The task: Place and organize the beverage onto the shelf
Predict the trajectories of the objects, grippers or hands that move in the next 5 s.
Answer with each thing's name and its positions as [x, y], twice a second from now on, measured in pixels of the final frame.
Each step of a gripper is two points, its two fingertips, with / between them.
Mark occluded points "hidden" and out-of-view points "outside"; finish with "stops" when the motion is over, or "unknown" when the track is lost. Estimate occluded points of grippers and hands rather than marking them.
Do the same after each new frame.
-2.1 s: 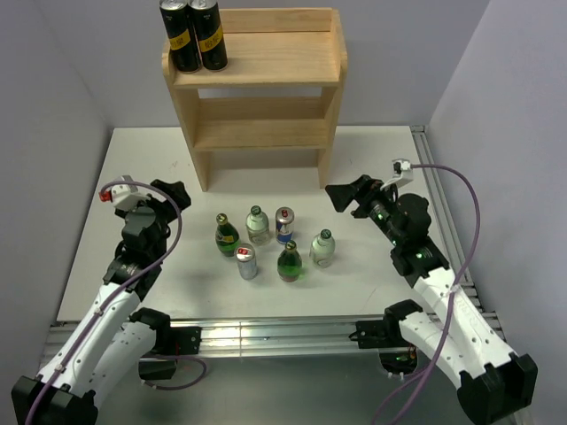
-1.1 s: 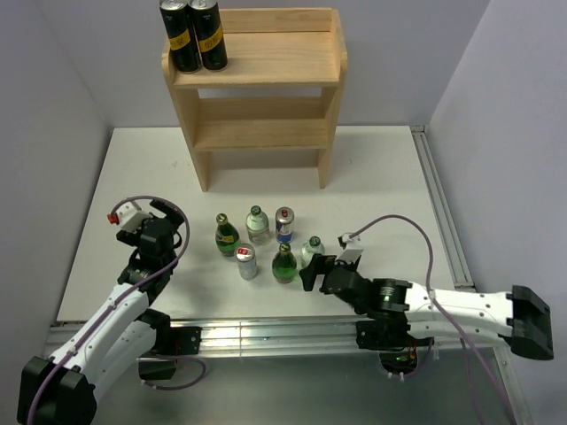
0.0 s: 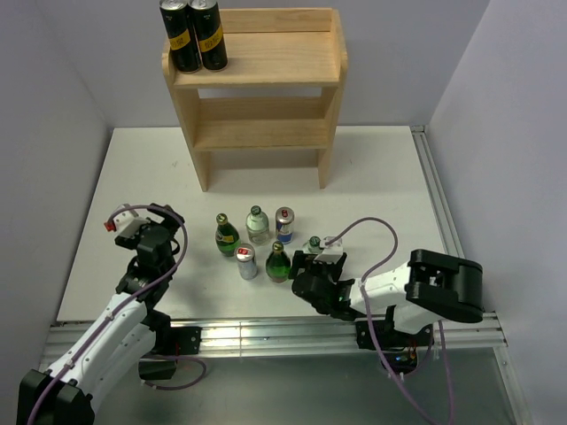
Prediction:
clear glass bottle: [313, 255] [314, 250] [311, 218] [301, 161] [297, 80] [304, 44] [316, 34] stops
robot's left gripper: [145, 226]/[167, 206] [145, 226]/[166, 206] [145, 226]/[166, 206] [151, 222]/[174, 205] [157, 223]/[180, 207] stops
robot's right gripper: [294, 257]/[323, 258] [296, 249]/[321, 251] [303, 245]/[326, 247] [274, 160]/[304, 159] [276, 76]/[307, 72] [293, 62]/[323, 58] [298, 50]/[327, 49] [298, 44]/[327, 46] [292, 51]/[328, 53] [293, 54]/[329, 56] [300, 64]/[337, 67]

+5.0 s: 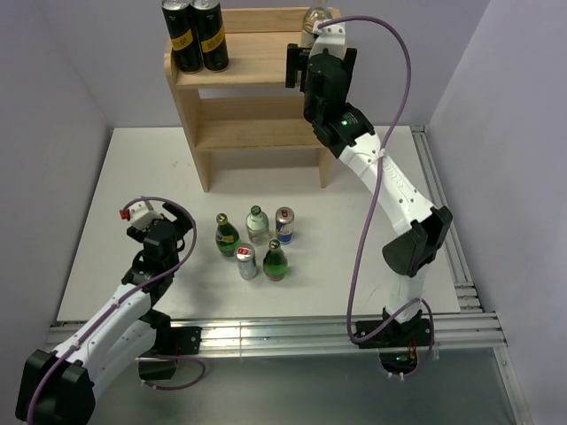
green glass bottle: [276, 261] [276, 261] [276, 261] [276, 261] [276, 261] [276, 261] [273, 260] [275, 257] [270, 229] [281, 171] [302, 125]
robot's right gripper: [299, 63]/[336, 66] [307, 81]/[346, 85] [294, 159]/[332, 158] [291, 268]/[319, 259] [273, 279]/[299, 270] [263, 274]/[289, 264] [257, 262]/[284, 254] [259, 257]/[282, 251] [254, 243]/[279, 233] [270, 178]/[297, 173] [287, 138]/[313, 137]

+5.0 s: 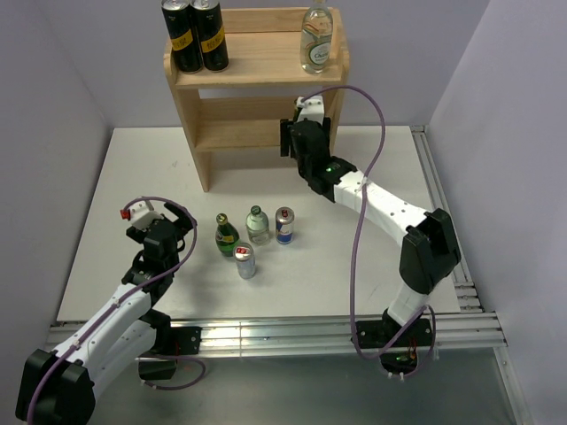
green glass bottle: [302, 125] [307, 117] [307, 112] stops
robot's right gripper: [287, 138]/[313, 137] [294, 128]/[319, 128] [293, 119]/[319, 120] [293, 112]/[318, 112] [296, 108]/[321, 110] [295, 117]/[325, 120] [297, 124]/[328, 127] [300, 144]/[333, 147] [283, 234]/[312, 230] [277, 242]/[305, 239] [273, 220]/[300, 220]

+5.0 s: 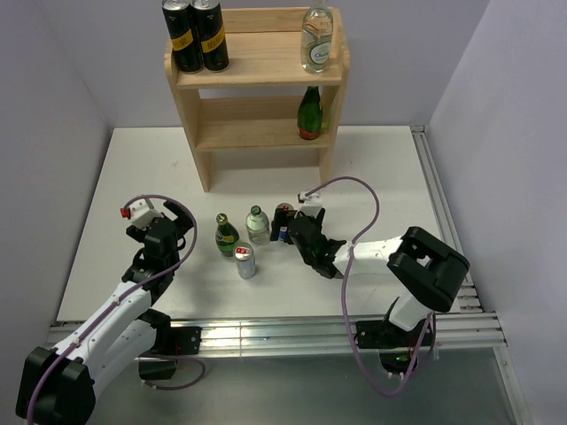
blue and silver Red Bull can: [285, 223] [289, 214] [274, 177] [227, 135] [212, 129] [207, 131] [206, 128] [206, 119] stops
robot's right gripper: [273, 222]/[301, 222] [277, 216]/[294, 216] [258, 177]/[278, 175] [216, 135]/[237, 131] [205, 133]/[225, 128] [197, 132]/[217, 127] [195, 127]/[215, 123] [191, 125]/[222, 120] [195, 134]/[226, 129] [197, 151]/[227, 144] [212, 175]/[245, 167]

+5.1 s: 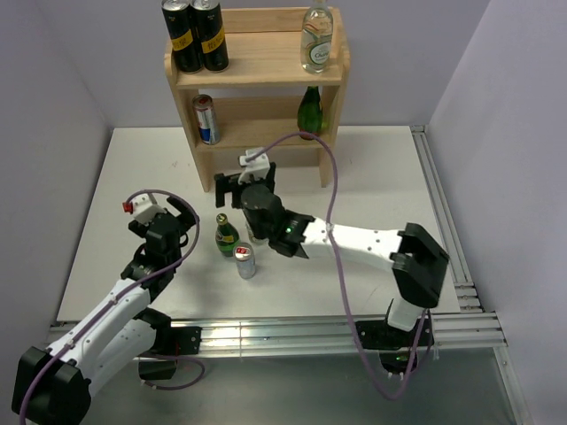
green glass bottle with yellow label: [227, 236] [227, 236] [227, 236] hidden hidden [220, 235] [224, 231] [226, 227] [223, 228] [217, 231] [212, 224]
robot's left gripper: [161, 220]/[186, 204] [186, 216]/[214, 205] [202, 232]/[232, 225] [206, 236]/[235, 226] [195, 239]/[222, 225] [203, 244]/[229, 232] [209, 240]/[236, 229] [210, 234]/[235, 224] [212, 233]/[232, 224] [205, 239]/[225, 228] [199, 238]/[221, 229]
robot's right gripper: [217, 180]/[250, 172] [262, 205]/[295, 202] [282, 217]/[313, 216] [286, 220]/[317, 220] [287, 221]/[318, 221] [289, 226]/[320, 226] [291, 228]/[321, 229] [291, 229]/[322, 229] [289, 230]/[320, 230] stops

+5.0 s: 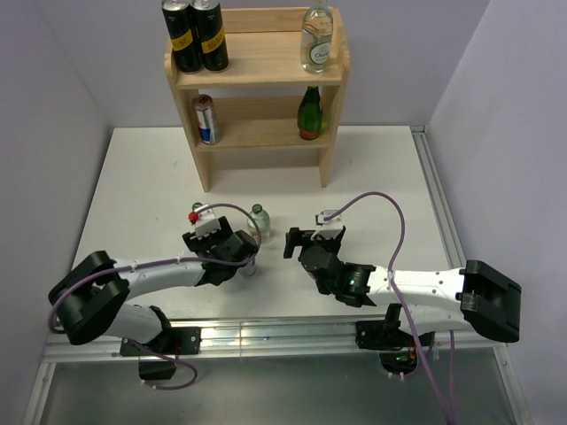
green glass bottle: [310, 112] [310, 112] [310, 112] [310, 112] [310, 112] [310, 112] [310, 112] [312, 110] [315, 107] [316, 104] [316, 103]
green glass bottle with yellow label: [210, 229] [232, 176] [258, 131] [274, 109] [276, 114] [273, 113] [276, 115] [287, 112] [291, 109] [292, 105] [292, 104]
robot's left gripper: [199, 240]/[220, 230] [220, 188]/[246, 188] [244, 144]/[268, 147] [262, 123]/[286, 127] [263, 128]/[286, 129] [263, 131]/[286, 130] [268, 134]/[291, 133] [280, 129]/[303, 129] [282, 125]/[305, 125] [282, 118]/[304, 118] [282, 118]/[305, 118]
robot's right gripper: [287, 233]/[317, 232] [290, 228]/[320, 228] [296, 226]/[326, 227] [299, 229]/[329, 229] [296, 232]/[326, 231] stops

